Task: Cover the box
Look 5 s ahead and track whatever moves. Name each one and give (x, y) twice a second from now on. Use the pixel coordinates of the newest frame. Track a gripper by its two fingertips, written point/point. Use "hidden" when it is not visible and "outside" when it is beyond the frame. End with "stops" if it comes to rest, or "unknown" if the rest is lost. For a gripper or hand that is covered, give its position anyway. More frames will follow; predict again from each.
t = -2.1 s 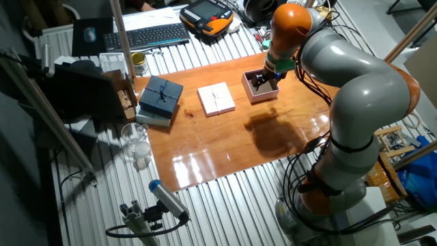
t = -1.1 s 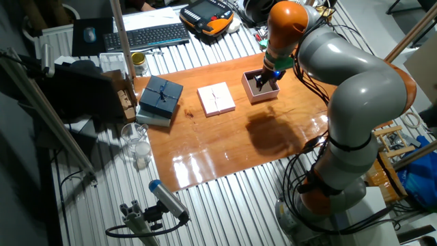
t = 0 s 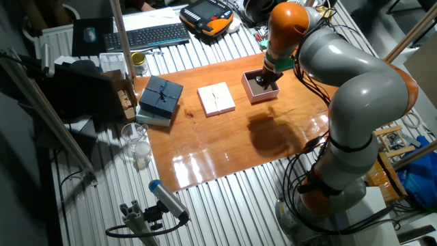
gripper: (264, 87)/(264, 87) (263, 88)/(263, 88) (263, 87)/(263, 87) (262, 89)/(262, 89) (261, 92)/(261, 92) (259, 96)/(259, 96) (254, 99)/(254, 99) (247, 100)/(247, 100) (241, 100)/(241, 100) (238, 99)/(238, 99) (236, 99)/(236, 99)

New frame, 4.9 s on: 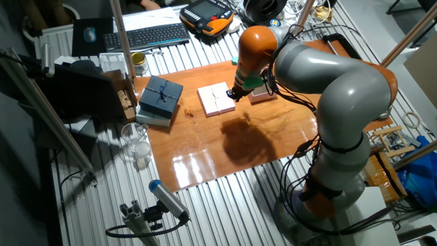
gripper: (236, 99)/(236, 99) (236, 99)/(236, 99) (236, 99)/(236, 99) (236, 99)/(236, 99) (231, 97)/(231, 97) (226, 97)/(226, 97) (224, 98)/(224, 98) (223, 98)/(223, 98) stops

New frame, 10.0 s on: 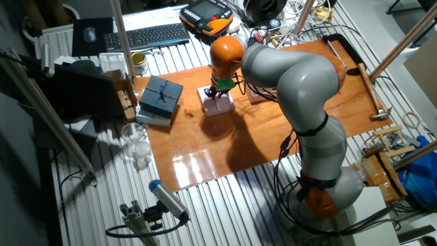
gripper: (213, 96)/(218, 95) (213, 96)/(218, 95) (215, 96)/(216, 96) (215, 96)/(216, 95) (216, 95)/(216, 95) (216, 95)/(217, 95) (218, 94)/(219, 94) (220, 93)/(221, 93) stops

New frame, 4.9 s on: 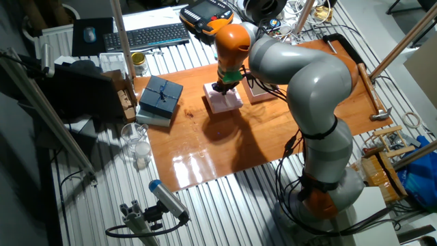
pink box lid with ribbon: (223, 96) (224, 95) (229, 92) (237, 89) (244, 88) (247, 88) (247, 88) (247, 88) (251, 84) (259, 79) (265, 79)
gripper: (223, 92)/(224, 92) (224, 91)/(225, 91) (229, 87)/(229, 87) (236, 84)/(237, 84) (244, 84)/(244, 84) (248, 84)/(248, 84) (247, 84)/(248, 84) (248, 84)/(248, 84) (251, 81)/(251, 81) (258, 76)/(259, 76) (265, 74)/(265, 74)

